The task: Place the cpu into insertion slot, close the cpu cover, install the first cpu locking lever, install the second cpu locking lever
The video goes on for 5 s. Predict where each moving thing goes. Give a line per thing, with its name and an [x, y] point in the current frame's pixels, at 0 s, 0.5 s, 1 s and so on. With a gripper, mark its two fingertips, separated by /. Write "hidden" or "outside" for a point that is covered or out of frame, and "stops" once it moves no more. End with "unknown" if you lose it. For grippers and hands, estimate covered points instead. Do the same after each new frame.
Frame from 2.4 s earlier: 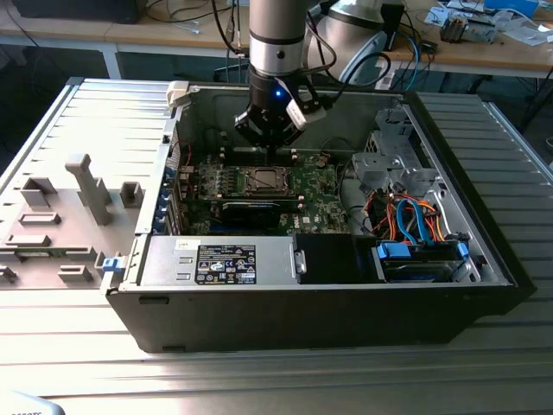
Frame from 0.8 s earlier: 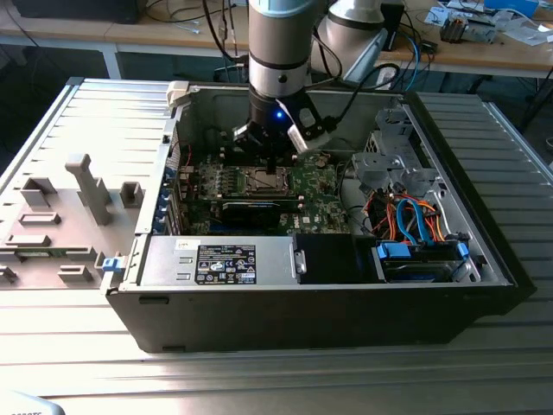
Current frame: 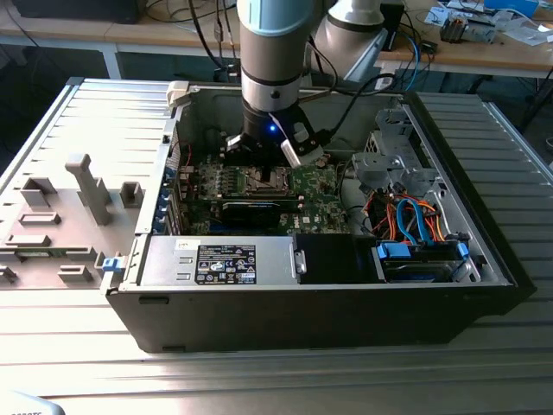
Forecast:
gripper: [267, 177]/[267, 177] [262, 179]/[262, 179] [258, 181]/[258, 181] [255, 185]/[255, 185] [248, 189]/[248, 189] [246, 192]/[246, 192] stops

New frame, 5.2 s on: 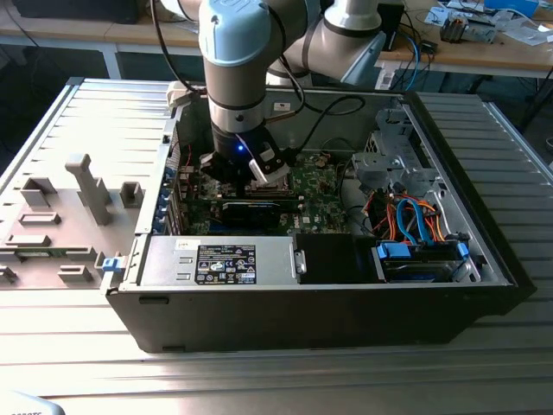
gripper: [242, 191]/[242, 191] [242, 195]/[242, 195] [242, 192]/[242, 192] [242, 191]/[242, 191] [242, 193]/[242, 193] [242, 192]/[242, 192] [242, 192]/[242, 192] [242, 192]/[242, 192] [242, 189]/[242, 189] [246, 194]/[246, 194] [255, 190]/[254, 190]

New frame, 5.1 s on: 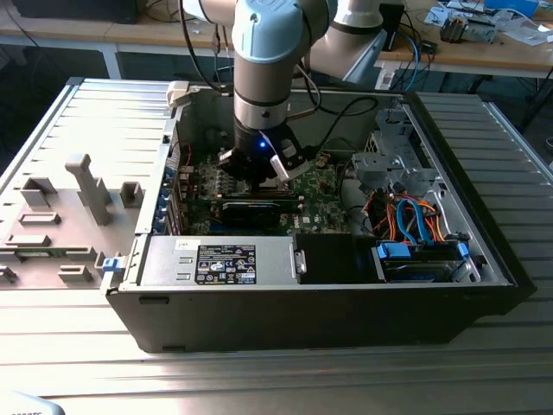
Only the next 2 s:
gripper: [256, 189]/[256, 189] [260, 186]/[260, 186] [262, 184]/[262, 184] [264, 179]/[264, 179] [265, 173]/[264, 173]

